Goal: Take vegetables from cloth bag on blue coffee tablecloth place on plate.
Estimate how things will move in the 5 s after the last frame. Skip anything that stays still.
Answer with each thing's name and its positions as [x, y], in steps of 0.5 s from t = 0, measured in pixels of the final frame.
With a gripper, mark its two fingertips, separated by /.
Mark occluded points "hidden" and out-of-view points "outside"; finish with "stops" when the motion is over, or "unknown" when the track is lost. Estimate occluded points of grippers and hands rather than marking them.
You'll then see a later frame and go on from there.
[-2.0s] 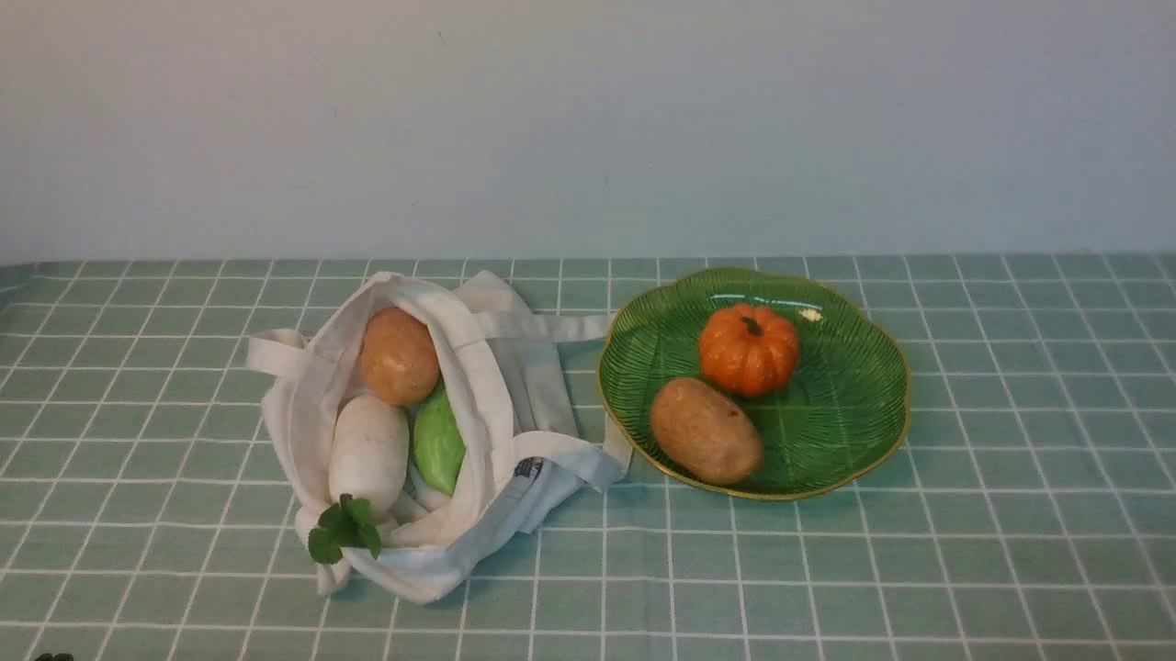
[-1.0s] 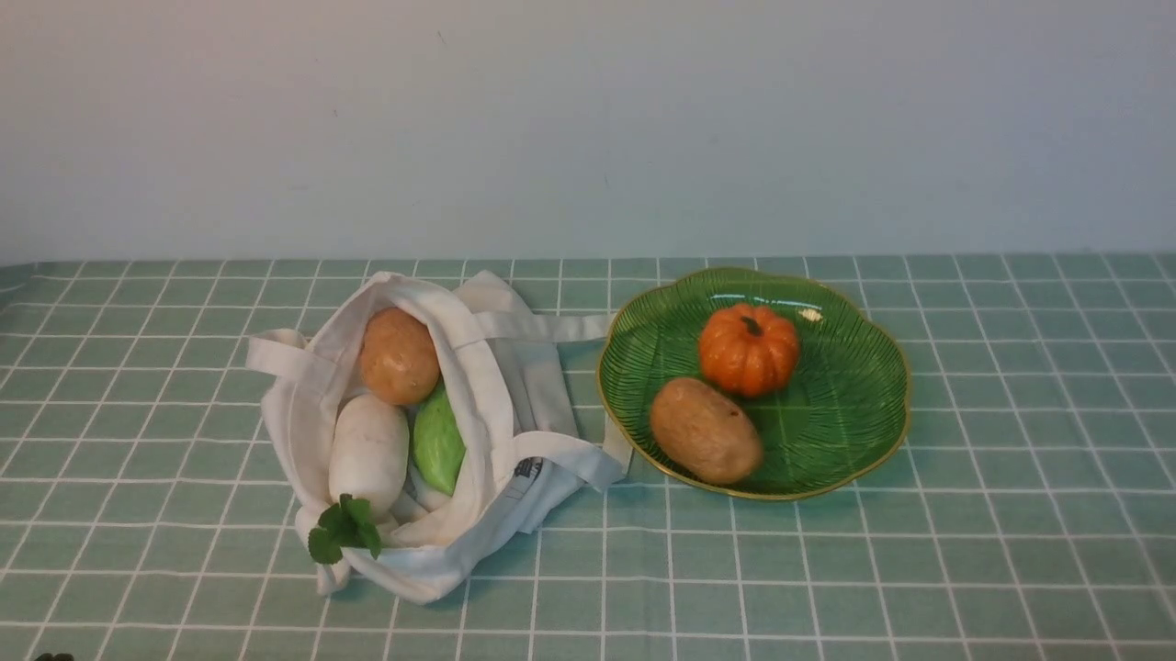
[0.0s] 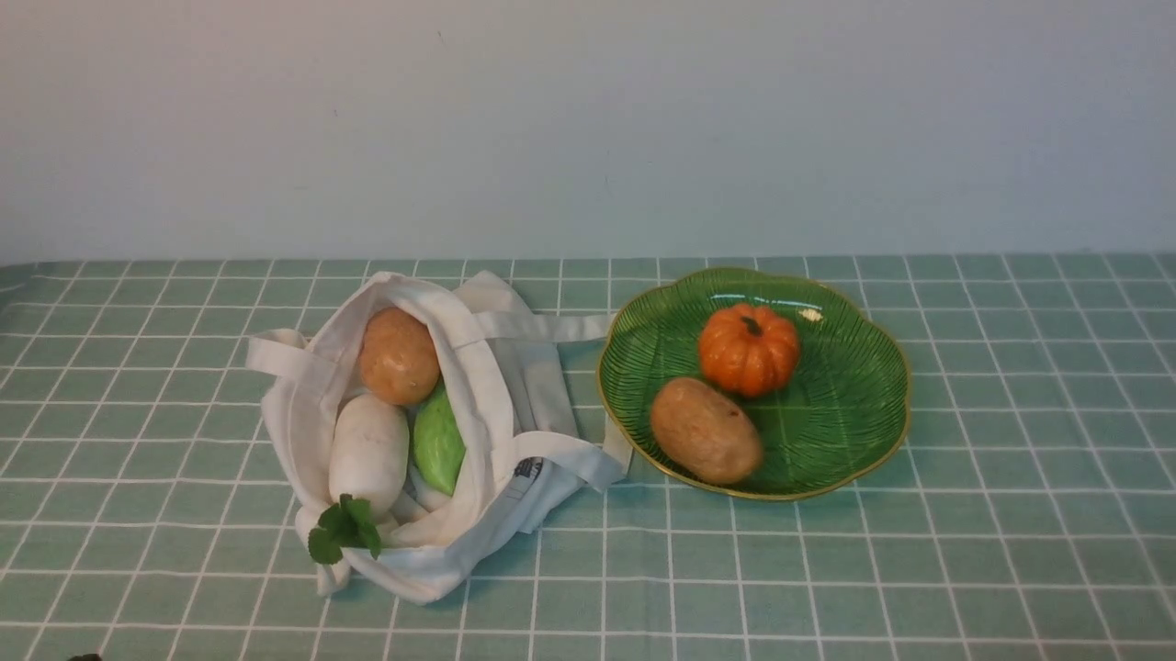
white radish with green leaves: [364, 470] [364, 470] [364, 470] [364, 470] [364, 470] [365, 476] [367, 474] [325, 462] [506, 437] [719, 414] [804, 411]
brown potato: [397, 356] [397, 356] [397, 356] [397, 356] [397, 356] [397, 356] [397, 356] [397, 361] [384, 388] [371, 415] [371, 415]
robot's left gripper: outside [182, 656]/[182, 656] [153, 547]/[153, 547] [240, 550]/[240, 550] [365, 443]/[405, 440] [344, 481]/[416, 482] [345, 472]/[408, 470] [310, 448]/[380, 448] [403, 415]/[479, 408] [713, 375]/[786, 376] [773, 389]/[846, 386]

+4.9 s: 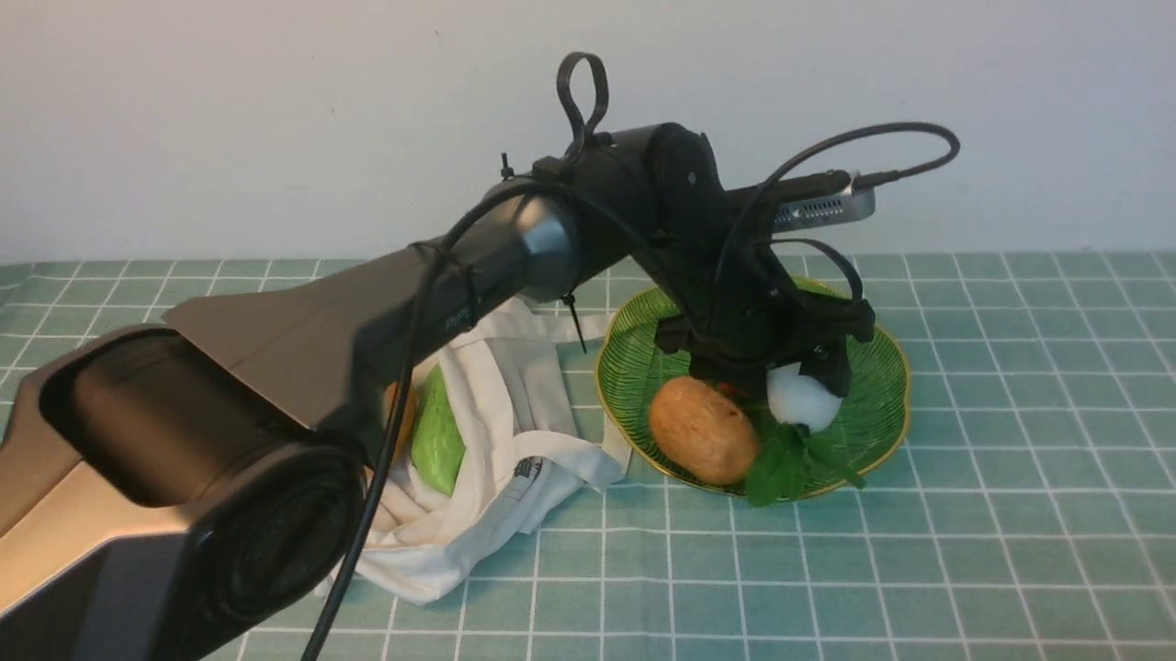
robot's left gripper: [775, 387]/[842, 385] [769, 387]/[860, 392] [755, 261]/[756, 261] [449, 443]/[449, 443] [389, 582]/[389, 582] [375, 626]/[375, 626] outside [85, 653]/[85, 653] outside outside outside

